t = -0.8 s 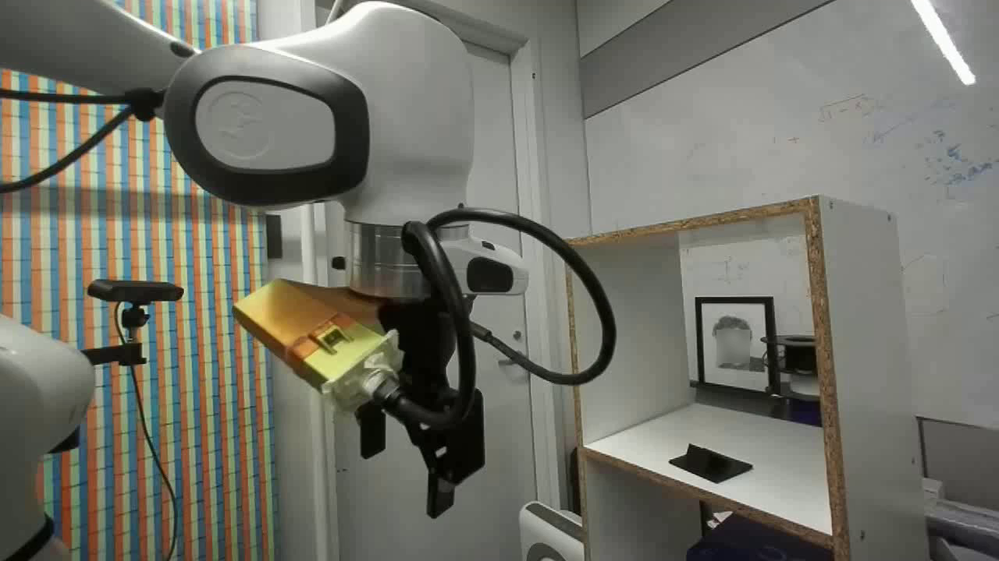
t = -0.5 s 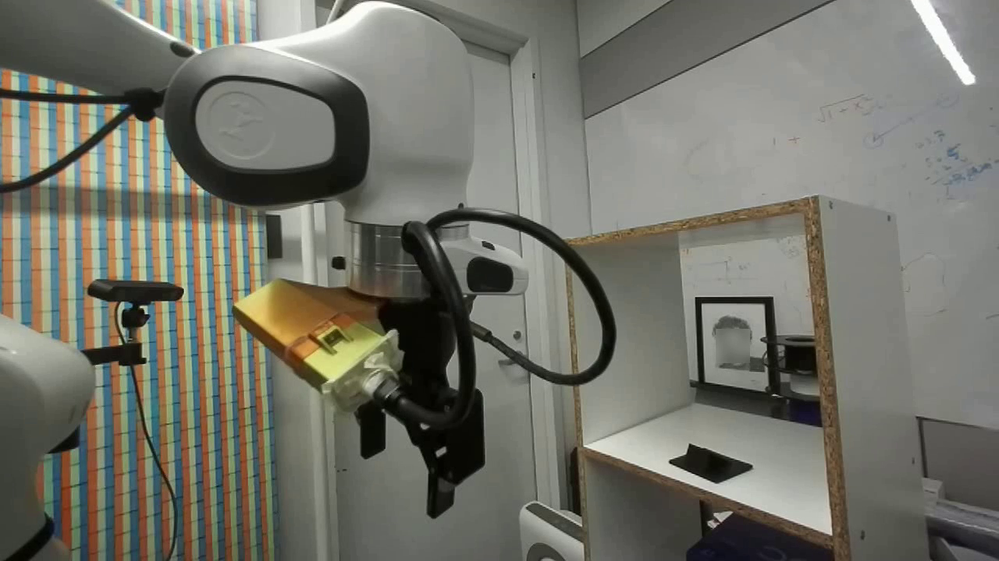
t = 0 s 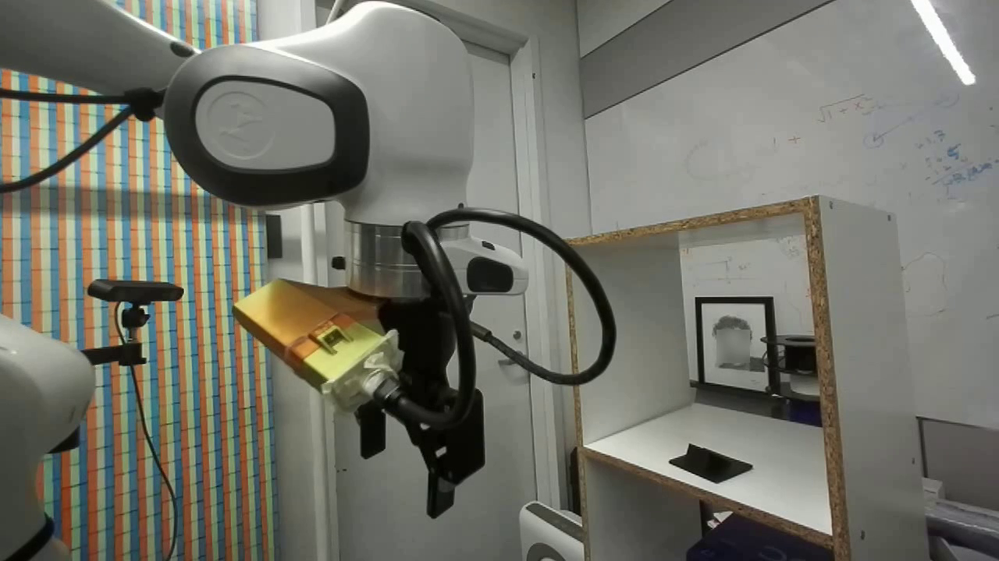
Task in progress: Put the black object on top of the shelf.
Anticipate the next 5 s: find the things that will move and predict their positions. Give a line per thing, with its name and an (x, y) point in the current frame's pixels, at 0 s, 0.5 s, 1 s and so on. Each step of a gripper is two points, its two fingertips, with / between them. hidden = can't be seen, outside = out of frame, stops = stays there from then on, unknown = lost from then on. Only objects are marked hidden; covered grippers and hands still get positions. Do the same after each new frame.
black flat object with handle: (710, 463) (710, 463) (710, 463) (710, 463) (710, 463) (712, 463) (721, 471) (706, 506) (660, 506) (644, 279) (684, 192)
gripper: (440, 511)/(376, 459) (448, 508)/(383, 457) (564, 447)/(497, 422) (653, 439)/(586, 419) (713, 442)/(647, 421) (738, 459)/(689, 442) (737, 467)/(715, 459) (722, 516)/(697, 502) (682, 508)/(653, 494) (657, 257)/(632, 261) (670, 139)/(648, 145)

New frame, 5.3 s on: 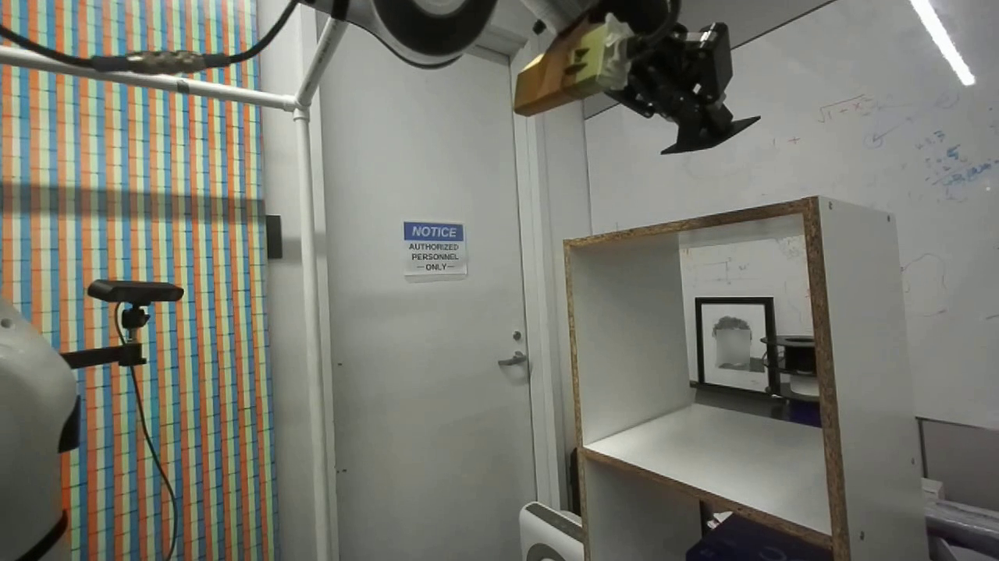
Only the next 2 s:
black flat object with handle: (710, 134) (745, 169) (746, 207) stops
gripper: (726, 124)/(702, 129) (764, 164)/(741, 167) (787, 190)/(727, 194) (759, 224)/(680, 227) (621, 365)/(549, 336)

